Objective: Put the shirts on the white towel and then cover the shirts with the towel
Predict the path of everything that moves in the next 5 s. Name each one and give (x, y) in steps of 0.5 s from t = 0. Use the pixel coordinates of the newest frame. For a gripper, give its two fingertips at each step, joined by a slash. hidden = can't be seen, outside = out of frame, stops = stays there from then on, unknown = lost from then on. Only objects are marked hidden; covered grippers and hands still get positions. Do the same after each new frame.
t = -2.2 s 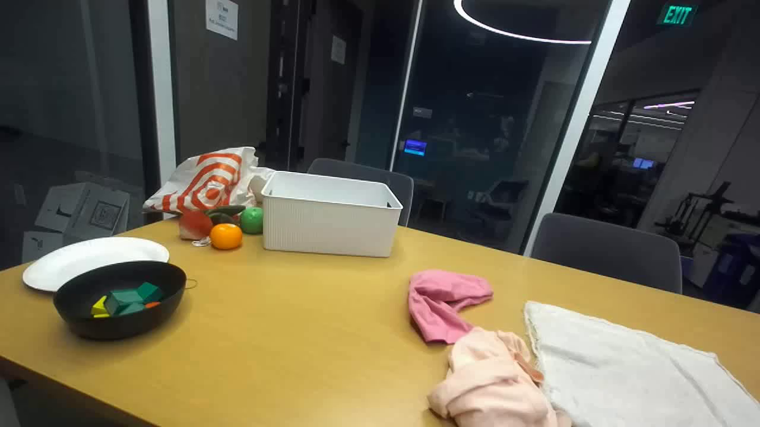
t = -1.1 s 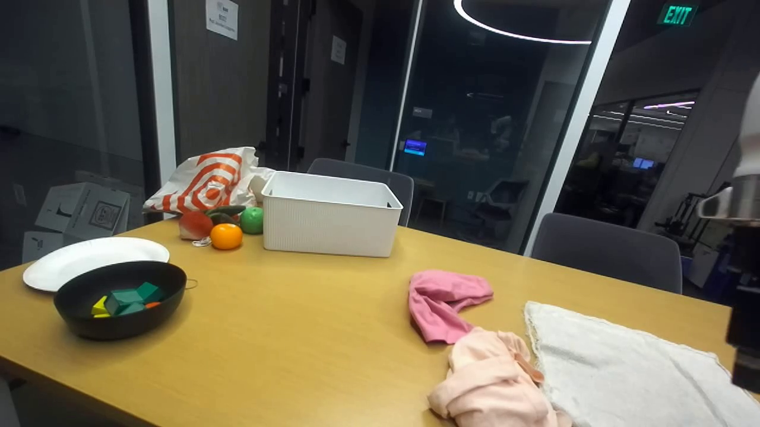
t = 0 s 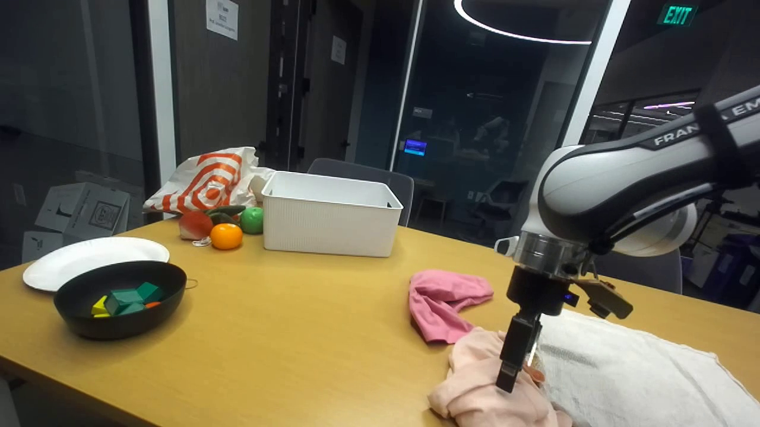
peach shirt: (496, 389) (497, 389) (499, 389) (503, 382) (538, 323) (609, 291) (627, 322) (646, 352) (661, 380) stops
gripper: (514, 368)/(504, 388) (505, 400)/(504, 425) (509, 408)/(509, 416) (518, 405)/(518, 407) (559, 313)/(558, 313) (644, 276)/(642, 274) (712, 268)/(709, 266) (703, 335)/(699, 333) (674, 381)/(671, 381) (670, 397)/(660, 395) (723, 354)/(690, 354)

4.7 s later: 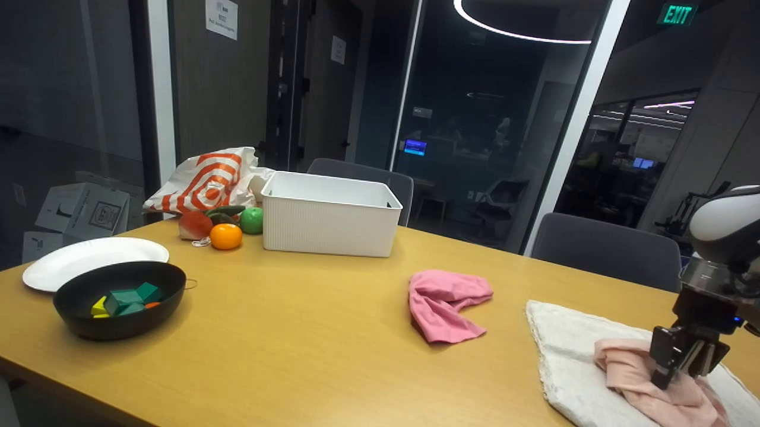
pink shirt: (445, 304) (445, 304) (445, 304) (445, 304) (445, 304) (445, 304) (446, 304) (446, 303) (449, 301) (463, 285) (503, 262)
gripper: (679, 390)/(661, 387) (726, 328)/(690, 330) (638, 274)/(615, 287) (610, 284)/(591, 297) (503, 292)/(485, 302) (458, 277)/(439, 287) (443, 285)/(423, 295) (438, 287)/(426, 294) (438, 286)/(436, 287) (451, 264)/(449, 264) (516, 214)/(513, 213)

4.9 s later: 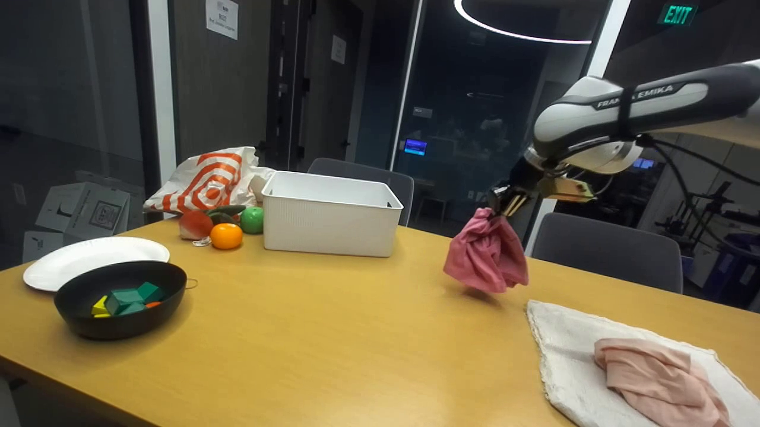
peach shirt: (659, 383) (659, 384) (659, 385) (659, 386) (655, 387) (649, 386) (639, 385) stops
pink shirt: (486, 254) (551, 285) (616, 317) (676, 348) (670, 372) (663, 371) (655, 365) stops
gripper: (494, 223)/(491, 223) (584, 211)/(580, 210) (671, 243)/(666, 243) (683, 310)/(678, 310) (665, 371)/(660, 371) (658, 374)/(649, 373) (681, 319)/(639, 310) (634, 273)/(589, 264) (571, 285)/(537, 278) (552, 305)/(521, 300) (549, 314)/(518, 311)

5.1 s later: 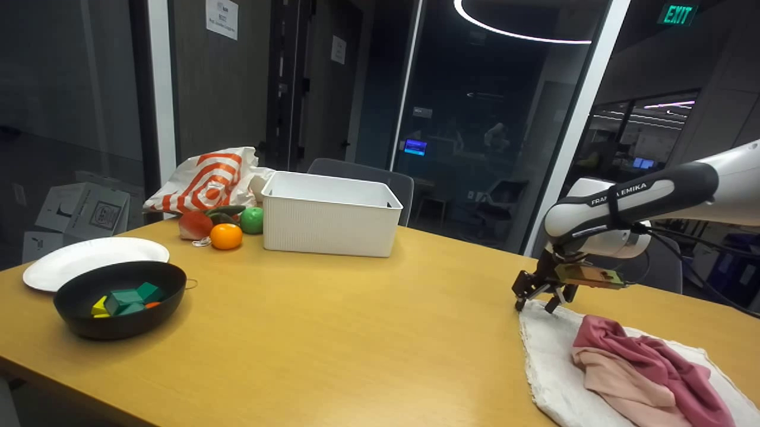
peach shirt: (639, 385) (638, 385) (630, 381) (617, 374) (615, 363) (612, 352) (626, 359) (641, 370) hidden hidden hidden
pink shirt: (655, 365) (655, 365) (648, 361) (639, 356) (644, 353) (649, 350) (668, 362) (684, 378) (680, 387) (676, 396) (673, 397)
white towel: (631, 380) (629, 378) (625, 375) (620, 370) (624, 362) (628, 354) (645, 362) (660, 375) (659, 383) (658, 390) (658, 390)
gripper: (548, 313)/(519, 310) (536, 309)/(525, 308) (526, 305)/(525, 305) (537, 280)/(535, 280) (581, 255)/(579, 255) (640, 246)/(638, 246) (736, 279)/(732, 279) (748, 338)/(744, 338) outside outside outside

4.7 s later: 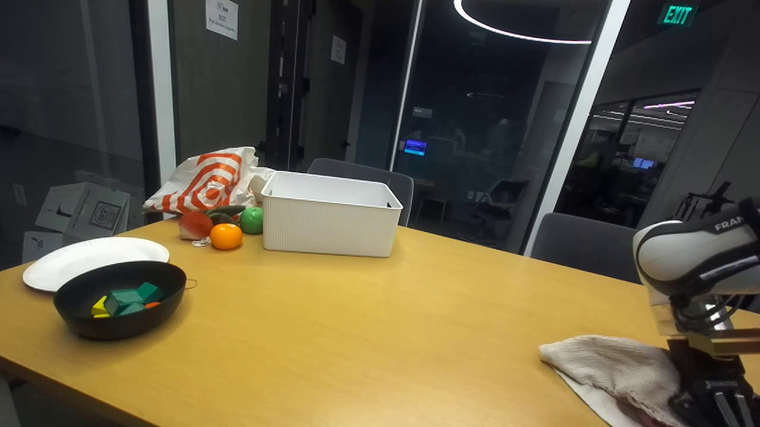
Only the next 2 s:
gripper: outside outside outside (748, 366)/(674, 349) outside/(695, 294)

